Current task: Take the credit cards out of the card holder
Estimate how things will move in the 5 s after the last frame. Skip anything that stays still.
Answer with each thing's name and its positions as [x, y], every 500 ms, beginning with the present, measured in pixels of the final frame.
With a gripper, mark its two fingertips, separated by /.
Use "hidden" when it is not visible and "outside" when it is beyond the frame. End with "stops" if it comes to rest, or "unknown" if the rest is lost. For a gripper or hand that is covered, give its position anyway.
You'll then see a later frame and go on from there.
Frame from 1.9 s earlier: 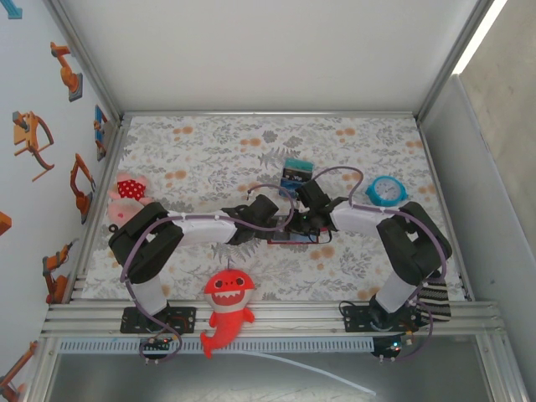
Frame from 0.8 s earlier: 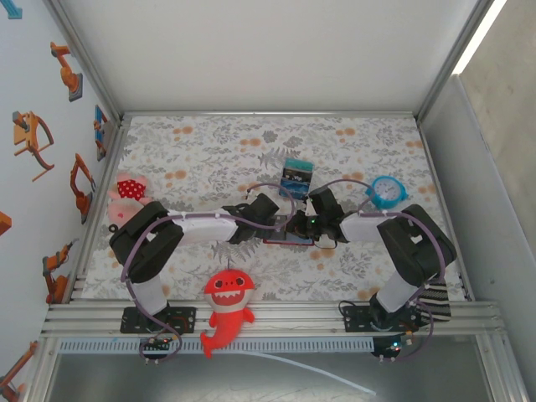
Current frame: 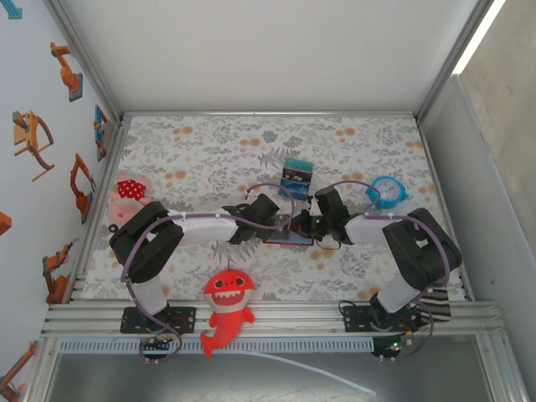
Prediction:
robot's left gripper: [238, 215]/[264, 224] [236, 216]/[262, 225] [241, 211]/[267, 222] [243, 213]/[268, 224] [243, 213]/[268, 225] [243, 213]/[268, 225] [243, 212]/[269, 224] [243, 212]/[269, 224] [249, 208]/[274, 221] [252, 212]/[277, 226] [253, 212]/[277, 226]

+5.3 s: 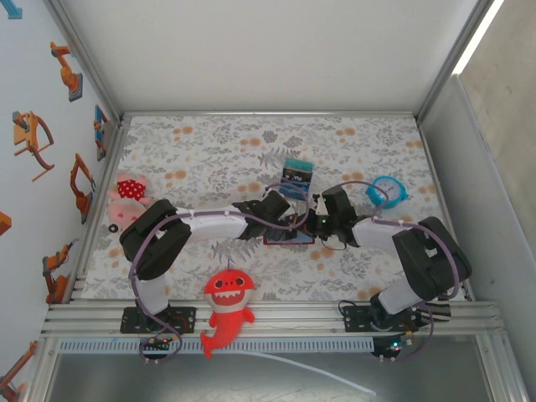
black credit card: [288, 227] [298, 219] [302, 193] [297, 169] [298, 168] [298, 169] [298, 170] [298, 174] stops
robot's left gripper: [253, 212]/[277, 226] [247, 210]/[271, 225] [242, 204]/[267, 218] [237, 214]/[263, 227] [235, 219]/[260, 233] [232, 219]/[257, 233] [230, 217]/[255, 231] [229, 211]/[256, 224] [226, 207]/[254, 219] [224, 203]/[253, 213] [220, 197]/[250, 205]
robot's right gripper: [294, 226]/[294, 226] [302, 219]/[302, 219] [304, 190]/[304, 190] [299, 166]/[299, 166] [298, 167]/[298, 167] [298, 167]/[298, 167] [299, 167]/[299, 167] [298, 175]/[298, 175] [298, 179]/[298, 179] [297, 178]/[299, 174] [307, 165]/[310, 161]

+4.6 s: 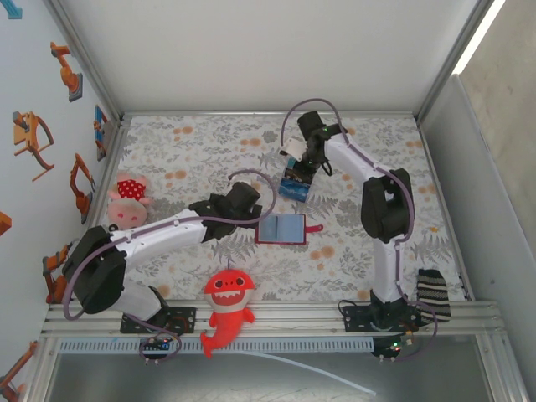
robot's left gripper: [223, 200]/[252, 209] [218, 197]/[247, 203] [190, 202]/[220, 197] [172, 209]/[201, 198] [165, 212]/[194, 199] [164, 212]/[193, 199] [166, 211]/[195, 199] [169, 207]/[199, 197] [176, 201]/[206, 193] [177, 200]/[207, 192] [180, 199]/[211, 191]
robot's right gripper: [299, 174]/[302, 171] [308, 165]/[312, 161] [293, 193]/[304, 188] [265, 224]/[276, 219] [259, 233]/[270, 227] [258, 236]/[270, 231] [260, 235]/[268, 232] [261, 238]/[266, 237] [264, 236]/[273, 233] [275, 229]/[284, 226] [267, 235]/[280, 231]

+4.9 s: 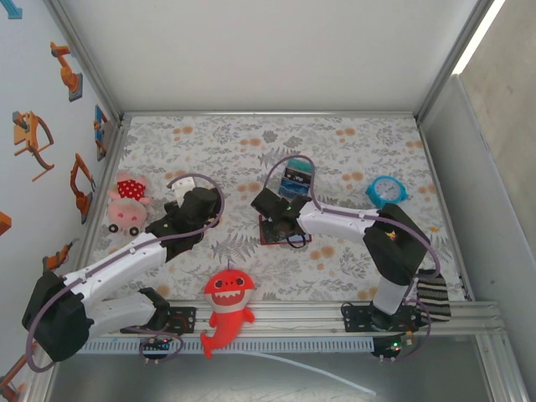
robot's left gripper: [180, 199]/[210, 191] [181, 198]/[211, 191] [181, 198]/[211, 191] [182, 198]/[212, 191] [182, 198]/[212, 191] [182, 198]/[213, 191] [182, 198]/[213, 191] [183, 198]/[213, 191] [187, 195]/[218, 189] [203, 195]/[233, 191] [204, 194]/[234, 190]
robot's right gripper: [268, 234]/[281, 230] [261, 242]/[285, 233] [263, 239]/[283, 231] [265, 238]/[281, 232] [263, 238]/[279, 232] [264, 236]/[279, 230] [264, 237]/[280, 231] [266, 236]/[279, 231] [265, 236]/[273, 234] [271, 234]/[277, 233] [277, 228]/[286, 227]

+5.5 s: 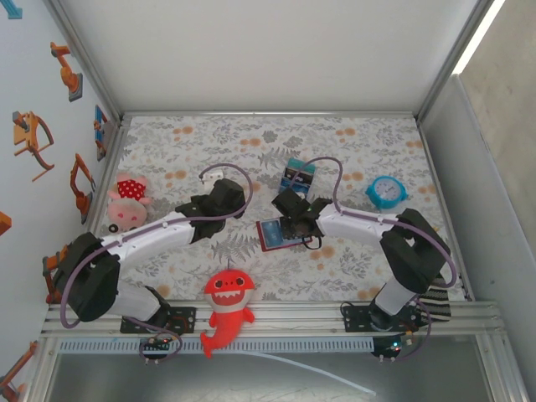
robot's left gripper: [206, 197]/[236, 194] [218, 208]/[248, 211] [229, 219]/[257, 224] [230, 223]/[258, 230] [228, 221]/[256, 227] [228, 221]/[255, 227] [228, 220]/[255, 226] [228, 219]/[255, 225] [226, 218]/[253, 224] stops
robot's right gripper: [288, 230]/[297, 229] [302, 226]/[312, 226] [303, 224]/[307, 224] [292, 231]/[297, 231] [280, 232]/[283, 233] [277, 233]/[280, 233] [278, 234]/[281, 234] [275, 234]/[278, 235] [276, 234]/[276, 234] stops

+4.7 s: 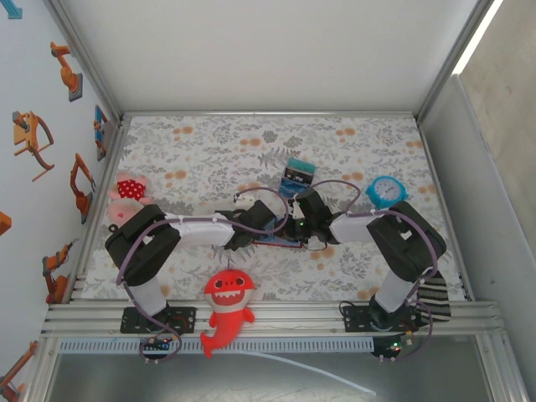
blue credit card: [267, 229] [266, 229] [270, 229] [274, 229] [276, 229] [276, 229] [276, 229] [275, 229] [280, 227] [291, 217] [295, 191]
robot's left gripper: [225, 217]/[252, 224] [223, 217]/[250, 223] [225, 217]/[252, 224] [225, 217]/[252, 224] [228, 211]/[255, 219] [237, 212]/[263, 222] [239, 214]/[265, 224] [240, 215]/[266, 226] [239, 214]/[265, 225] [237, 209]/[264, 219] [226, 201]/[255, 206]
robot's right gripper: [272, 233]/[274, 234] [271, 233]/[271, 233] [276, 233]/[276, 233] [282, 233]/[282, 233] [283, 233]/[283, 233] [284, 232]/[284, 232] [281, 230]/[282, 231] [279, 229]/[280, 230] [284, 230]/[284, 230] [292, 221]/[292, 221] [298, 193]/[298, 193]

